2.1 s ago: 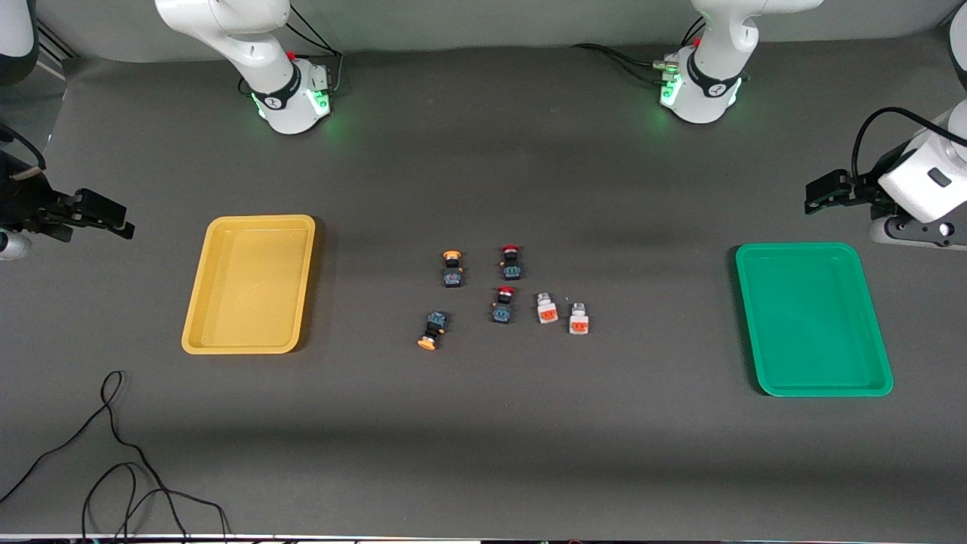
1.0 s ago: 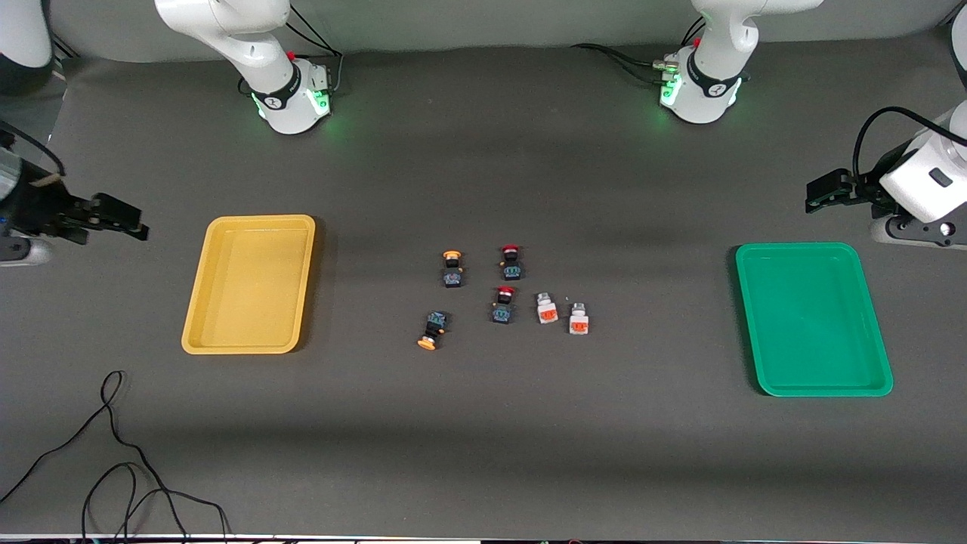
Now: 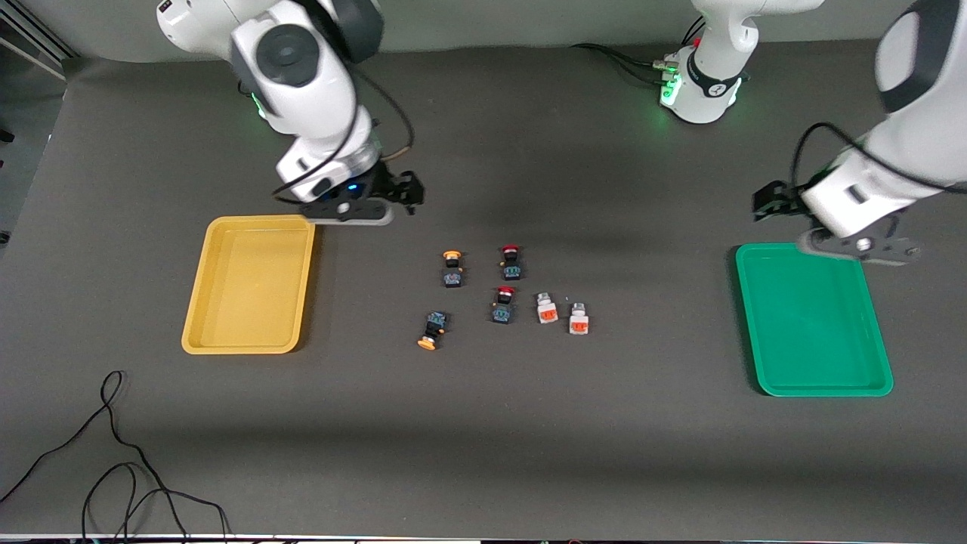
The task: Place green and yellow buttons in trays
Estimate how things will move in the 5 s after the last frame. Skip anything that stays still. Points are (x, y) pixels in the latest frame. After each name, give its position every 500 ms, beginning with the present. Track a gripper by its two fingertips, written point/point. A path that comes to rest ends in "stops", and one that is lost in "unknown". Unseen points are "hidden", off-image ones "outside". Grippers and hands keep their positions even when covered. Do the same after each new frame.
black button with yellow cap: (452, 269) (452, 269) hidden hidden hidden hidden (168, 266) (177, 270) (196, 279) (215, 287) (218, 291)
white and orange button: (577, 317) (577, 317) (577, 317) (577, 317) hidden hidden hidden hidden hidden (885, 290) (873, 304)
robot's left gripper: (760, 217)/(811, 223) (678, 264)/(724, 269) (618, 299)/(660, 301) (586, 321)/(623, 320) (566, 321)/(602, 318) (568, 322)/(597, 320) (577, 326)/(595, 325) (636, 309)/(656, 306) (753, 290)/(777, 286) (863, 288)/(887, 288) (860, 306)/(882, 308)
robot's right gripper: (359, 211)/(408, 212) (402, 240)/(447, 242) (427, 272)/(466, 273) (433, 279)/(461, 279) (440, 282)/(457, 282) (384, 267)/(404, 267) (220, 276)/(242, 272) (149, 285)/(169, 280) (192, 290)/(209, 285) (200, 297)/(221, 292) (187, 310)/(225, 298)

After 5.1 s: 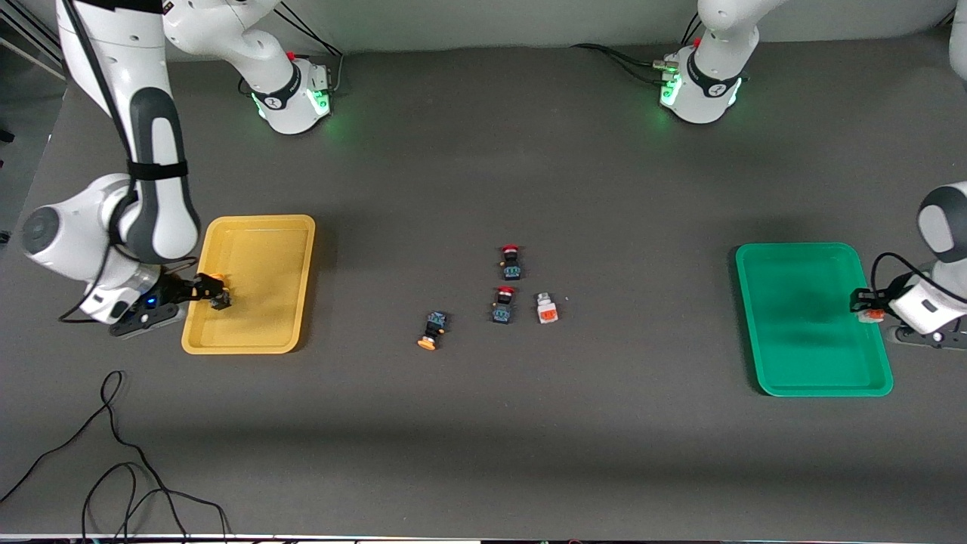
black button with yellow cap: (432, 329) (432, 329) (432, 329) (432, 329) (432, 329) (432, 329) (432, 329) (427, 330) (395, 328) (343, 293) (263, 282)
white and orange button: (870, 307) (847, 314) stops
robot's left gripper: (854, 308)/(875, 310) (833, 316)/(852, 318) (828, 316)/(860, 320) (847, 301)/(895, 307) (864, 269)/(917, 274) (745, 285)/(794, 281) (626, 302)/(671, 293) (564, 313)/(604, 304) (535, 314)/(573, 303) (533, 314)/(569, 304) (541, 314)/(557, 309)
robot's right gripper: (181, 314)/(220, 301) (153, 325)/(198, 311) (278, 317)/(325, 312) (386, 298)/(430, 308) (394, 319)/(434, 332) (403, 327)/(440, 341) (408, 333)/(436, 343) (418, 337)/(431, 341) (389, 331)/(403, 334) (336, 300)/(352, 299) (243, 290)/(258, 286)

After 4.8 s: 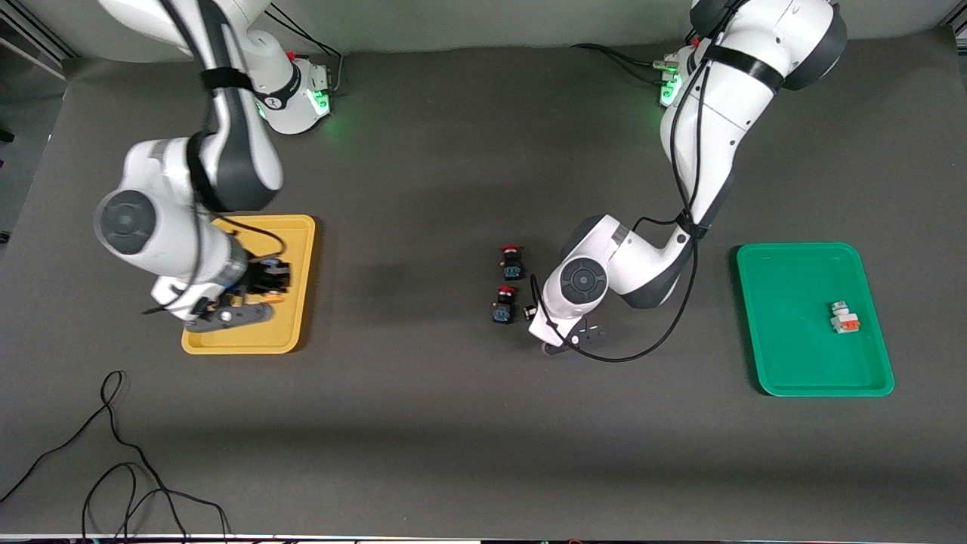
black button with yellow cap: (272, 283) (250, 281) (265, 285) (269, 290) stops
white and orange button: hidden hidden hidden hidden (831, 284) (825, 300) (809, 310) (800, 314) stops
robot's left gripper: (538, 314)/(561, 307) (542, 316)/(558, 311) (596, 295)/(615, 290) (716, 280)/(739, 277) (807, 286)/(830, 287) (823, 304)/(844, 307) (792, 313)/(810, 316) (784, 316)/(803, 320) (796, 309)/(840, 317) (853, 247)/(911, 256) (884, 208)/(952, 215)
robot's right gripper: (270, 292)/(287, 289) (240, 291)/(255, 288) (258, 295)/(272, 291) (251, 300)/(276, 294) (236, 308)/(275, 296) (211, 302)/(256, 287) (168, 286)/(220, 269) (152, 272)/(206, 258) (131, 250)/(185, 237) (110, 236)/(164, 224) (102, 235)/(157, 225)

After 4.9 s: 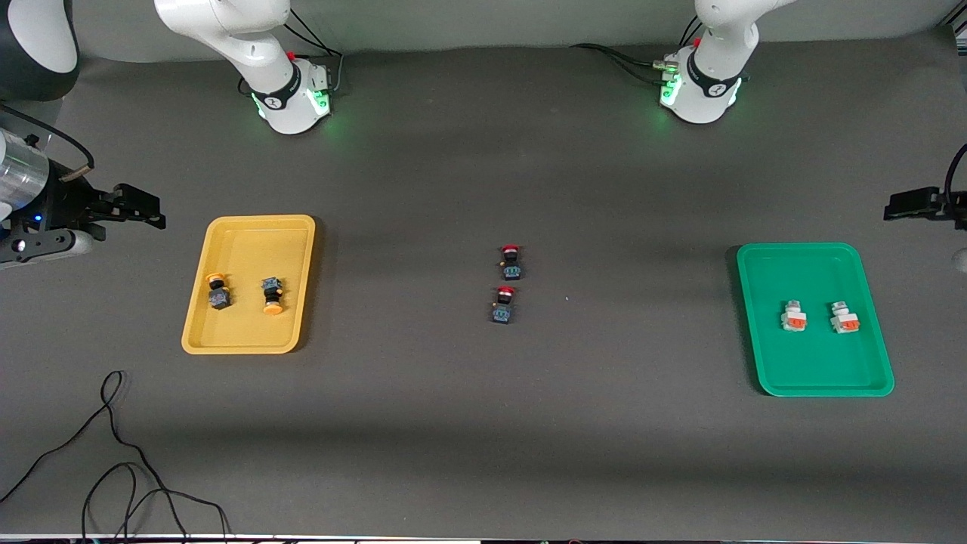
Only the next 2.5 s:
robot's left gripper: (889, 213)/(955, 221) (848, 208)/(915, 215) (831, 211)/(899, 219) (819, 212)/(887, 218) (809, 208)/(873, 214) (800, 226)/(866, 234)
robot's right gripper: (107, 235)/(162, 224) (96, 234)/(152, 227) (89, 233)/(146, 227) stops

